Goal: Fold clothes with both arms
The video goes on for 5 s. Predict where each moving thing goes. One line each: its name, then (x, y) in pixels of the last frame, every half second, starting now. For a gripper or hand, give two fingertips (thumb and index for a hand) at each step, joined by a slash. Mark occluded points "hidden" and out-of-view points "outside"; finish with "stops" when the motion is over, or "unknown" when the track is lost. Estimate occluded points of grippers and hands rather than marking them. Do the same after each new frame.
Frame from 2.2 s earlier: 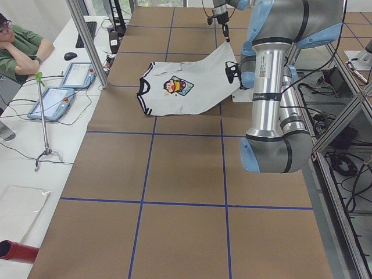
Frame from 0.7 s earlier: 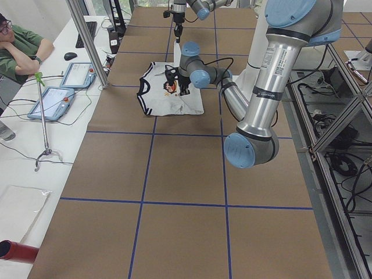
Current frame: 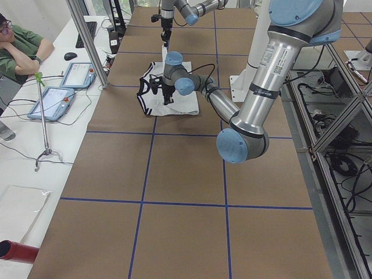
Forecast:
person's hand: (8, 30)/(3, 32) (8, 30)/(3, 32) (8, 31)/(3, 32) (7, 34)/(2, 36) (5, 38)/(1, 40) (4, 42)/(0, 43) stops
robot's left gripper: (166, 104)/(166, 104) (159, 105)/(159, 105) (154, 102)/(153, 102) (146, 108)/(146, 108) (145, 108)/(145, 108) (145, 106)/(145, 106) (146, 107)/(145, 105) (148, 111)/(143, 100) (148, 109)/(143, 98) stops
robot's right gripper: (167, 48)/(167, 48) (164, 48)/(164, 47) (163, 49)/(163, 49) (160, 52)/(160, 52) (158, 53)/(158, 53) (157, 53)/(157, 53) (156, 54)/(158, 52) (157, 51)/(162, 47) (173, 55)/(177, 51) (180, 62)/(184, 57) (185, 66)/(188, 61)

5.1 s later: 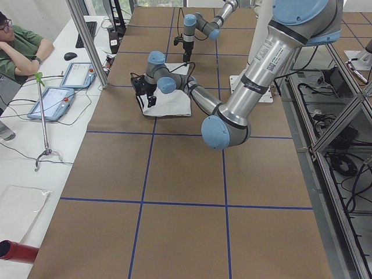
white printed T-shirt: (166, 90) (166, 90) (166, 89) (170, 86) (176, 82) (189, 77) (201, 72) stops
person's hand: (4, 43)/(0, 44) (4, 42)/(0, 43) (4, 41)/(0, 42) (5, 41)/(0, 42) (6, 41)/(1, 41) (8, 35)/(3, 36) (10, 30)/(5, 31) stops
robot's left gripper: (149, 107)/(143, 96) (149, 107)/(144, 96) (149, 107)/(144, 96) (149, 108)/(144, 97) (149, 108)/(144, 97) (150, 108)/(144, 97) (150, 109)/(145, 97) (157, 104)/(152, 93) (187, 96)/(181, 85) (204, 98)/(197, 89) (205, 101)/(198, 94)
robot's right gripper: (185, 66)/(188, 62) (187, 67)/(189, 63) (188, 66)/(189, 65) (190, 57)/(190, 57) (196, 50)/(196, 50) (220, 48)/(220, 48) (234, 48)/(234, 48) (220, 46)/(220, 43) (202, 38)/(203, 36) (199, 37)/(201, 35) (199, 37)/(201, 35)

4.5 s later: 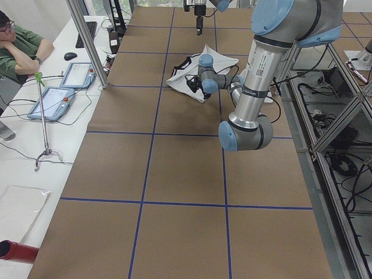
white printed T-shirt: (199, 72) (199, 72) (199, 72) (198, 75) (196, 79) (187, 84) (176, 89) (171, 91) stops
person's hand: (10, 30)/(5, 32) (10, 30)/(5, 32) (10, 30)/(5, 32) (10, 30)/(5, 32) (10, 30)/(5, 32) (10, 30)/(5, 32) (10, 30)/(5, 31) (9, 29)/(3, 29) (7, 27)/(2, 26) stops
robot's left gripper: (204, 98)/(197, 90) (205, 101)/(198, 94) (204, 101)/(199, 95) (201, 98)/(201, 98) (194, 101)/(194, 101) (164, 105)/(163, 105) (139, 100)/(139, 99) (130, 99)/(130, 98) (120, 104)/(119, 95) (125, 108)/(125, 95) (130, 105)/(131, 92)
robot's right gripper: (199, 37)/(201, 35) (199, 37)/(201, 35) (199, 37)/(200, 36) (198, 37)/(200, 35) (198, 37)/(199, 36) (197, 38)/(198, 37) (195, 38)/(197, 37) (194, 39)/(196, 38) (190, 44)/(192, 42) (189, 53)/(191, 49) (195, 68)/(196, 62)

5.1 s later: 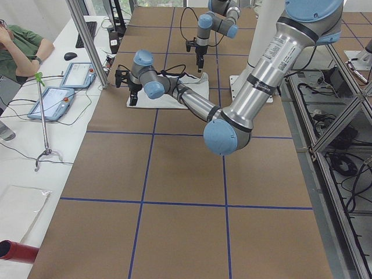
person's hand: (6, 28)/(1, 24) (4, 32)/(0, 27) (3, 35)/(0, 29) (3, 35)/(0, 29) (3, 35)/(0, 30) (3, 36)/(0, 30) (8, 29)/(3, 23) (12, 23)/(7, 15) (10, 29)/(5, 23) (7, 35)/(2, 33) (5, 40)/(0, 41)
robot's right gripper: (197, 70)/(196, 63) (203, 77)/(200, 71) (204, 79)/(201, 74) (203, 78)/(202, 77) (202, 76)/(202, 76) (206, 71)/(206, 70) (207, 71)/(205, 68) (198, 72)/(195, 65) (188, 77)/(184, 68) stops

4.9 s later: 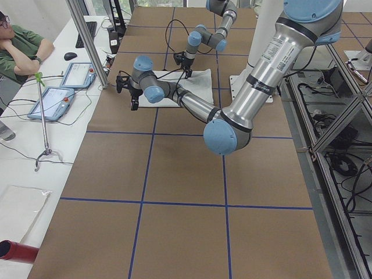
person's hand: (5, 41)/(0, 41) (7, 36)/(2, 36) (9, 31)/(4, 32) stops
robot's left gripper: (133, 110)/(133, 97) (133, 110)/(133, 97) (133, 110)/(133, 96) (133, 109)/(133, 96) (135, 109)/(135, 96) (135, 109)/(135, 95) (135, 110)/(135, 97) (135, 112)/(135, 99) (134, 112)/(134, 99) (134, 111)/(134, 98) (141, 104)/(141, 90)
robot's right gripper: (186, 79)/(182, 70) (186, 79)/(182, 70) (186, 79)/(182, 70) (185, 77)/(181, 69) (184, 72)/(180, 64) (181, 70)/(177, 61) (170, 75)/(167, 66) (164, 79)/(161, 69) (163, 75)/(160, 66) (163, 67)/(160, 59) (163, 62)/(161, 55)

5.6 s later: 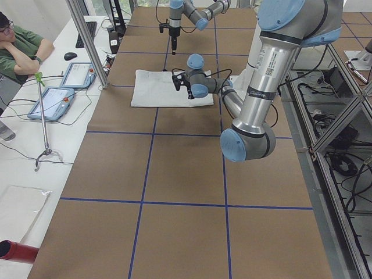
robot's left gripper: (182, 97)/(178, 84) (205, 104)/(199, 93) (213, 105)/(206, 96) (214, 104)/(208, 97) (214, 106)/(208, 99) (212, 104)/(209, 100) (212, 103)/(210, 101) (211, 101)/(210, 101) (211, 98)/(211, 98) stops
robot's right gripper: (172, 57)/(171, 51) (178, 56)/(178, 50) (179, 56)/(179, 51) (179, 56)/(179, 51) (179, 56)/(179, 51) (179, 56)/(179, 51) (180, 57)/(180, 51) (183, 60)/(184, 55) (195, 70)/(198, 64) (206, 77)/(211, 71) (210, 79)/(216, 73)

